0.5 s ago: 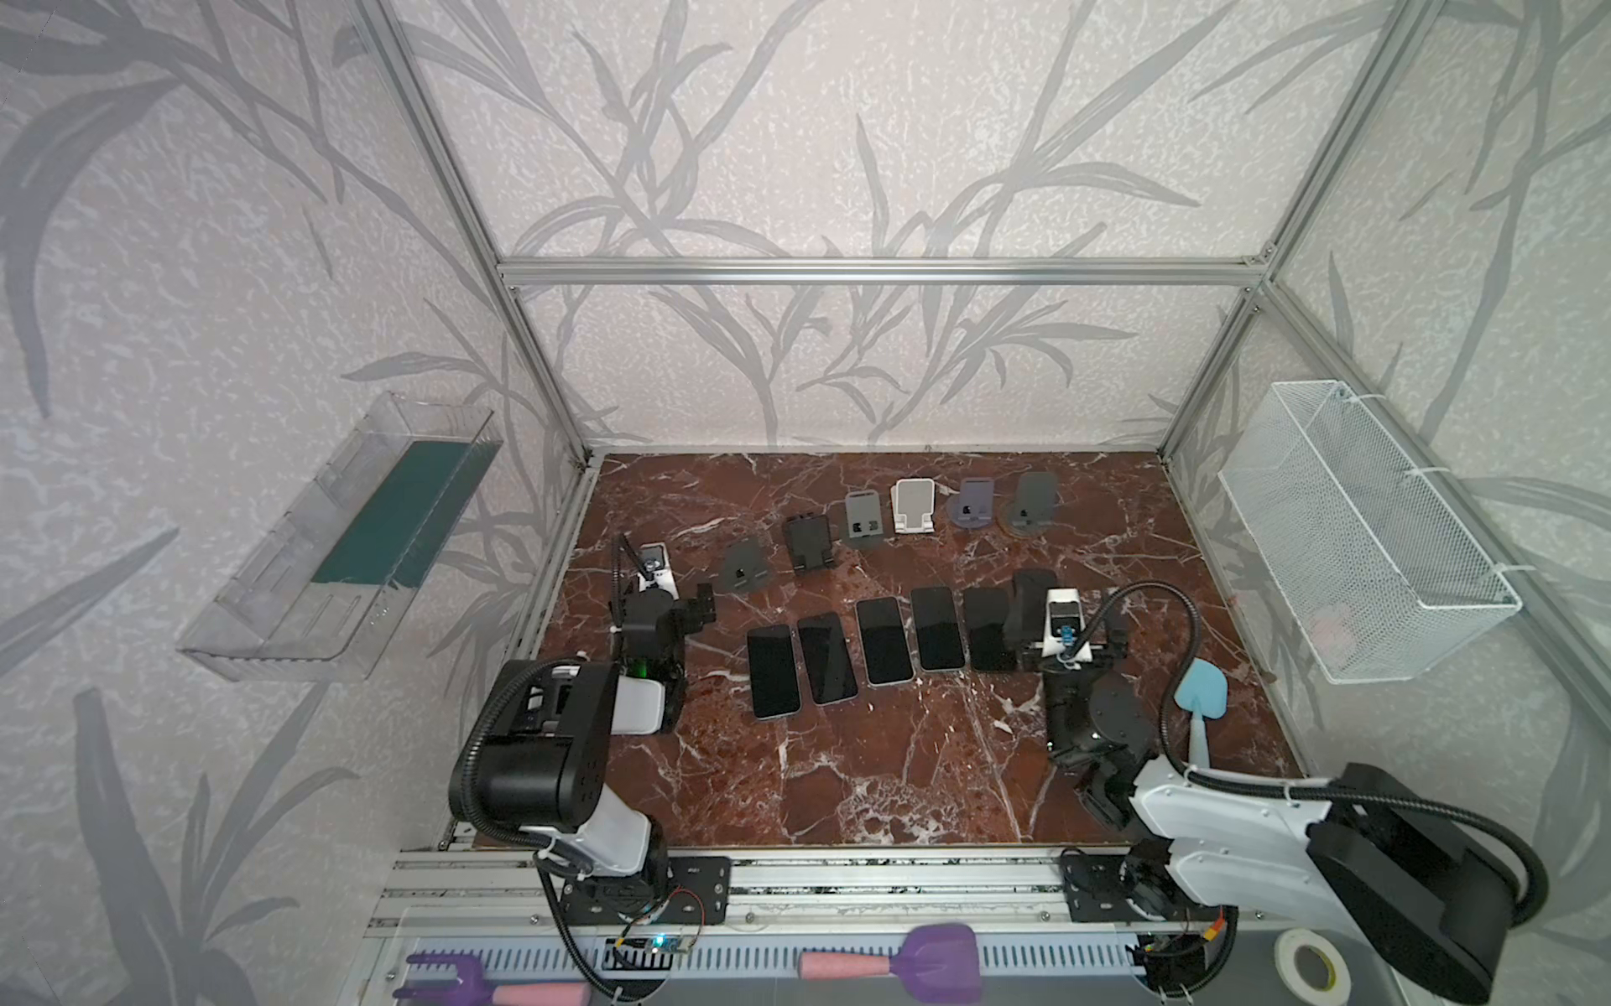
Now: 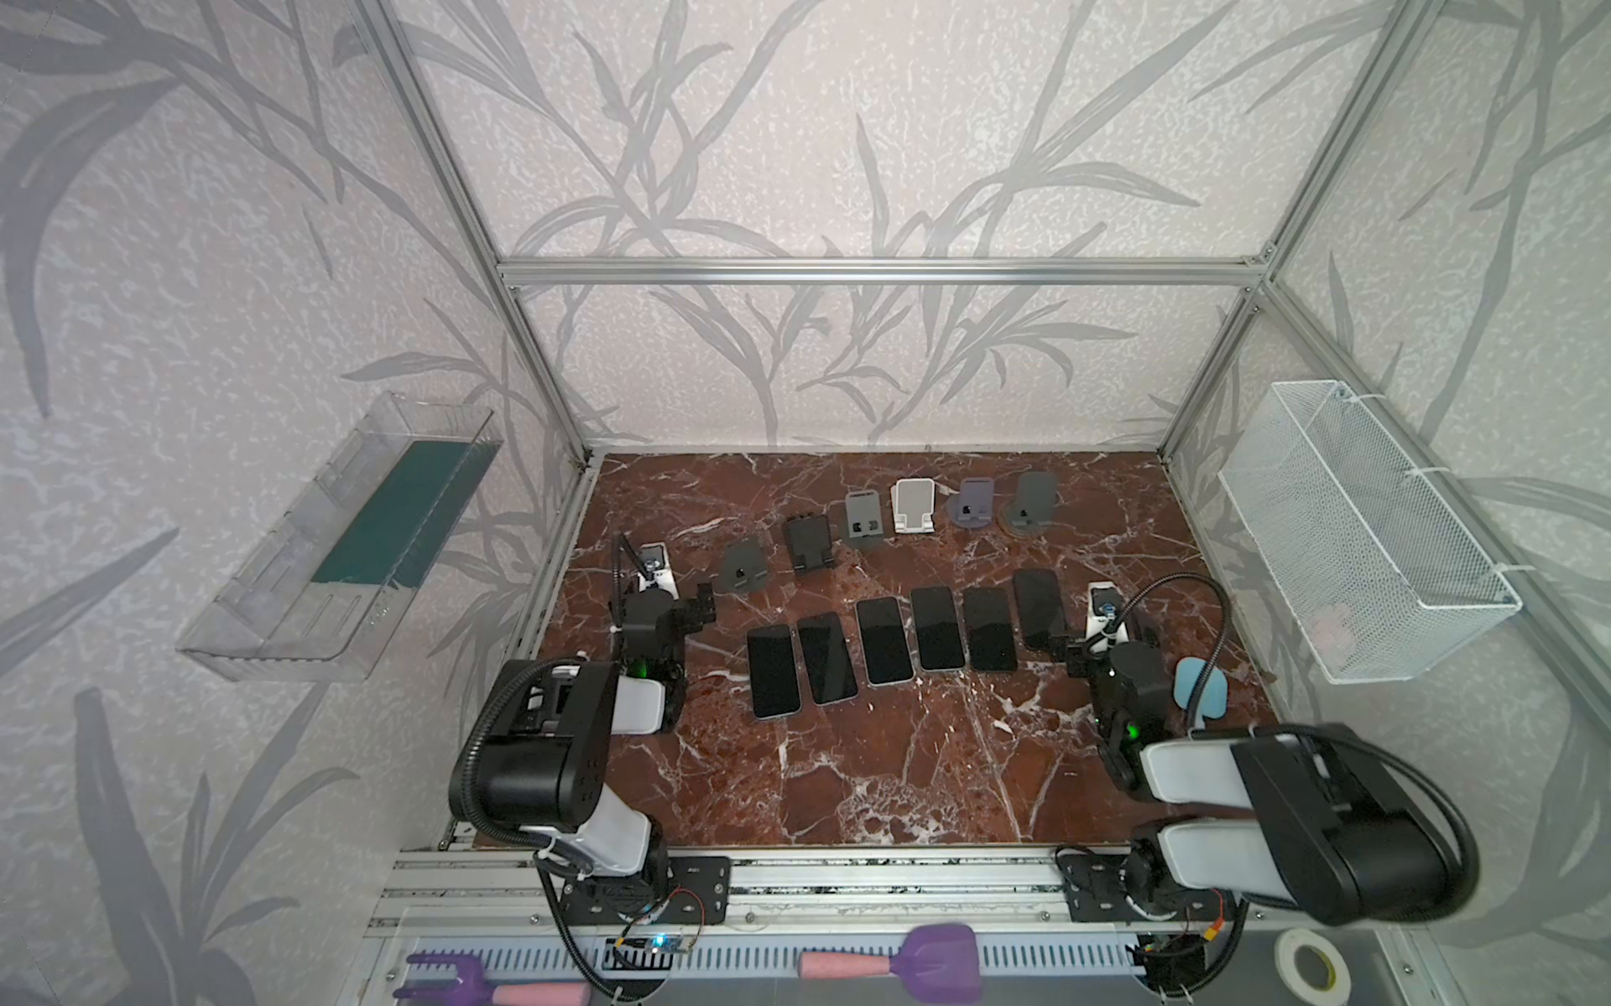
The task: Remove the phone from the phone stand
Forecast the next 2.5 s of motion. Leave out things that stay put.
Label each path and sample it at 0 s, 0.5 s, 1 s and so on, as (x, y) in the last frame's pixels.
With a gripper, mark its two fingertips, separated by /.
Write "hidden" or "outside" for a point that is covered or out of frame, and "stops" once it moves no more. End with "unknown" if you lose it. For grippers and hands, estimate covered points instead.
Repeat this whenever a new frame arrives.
robot's right gripper: (1058, 611)/(1124, 608) (1040, 577)/(1100, 573) stops

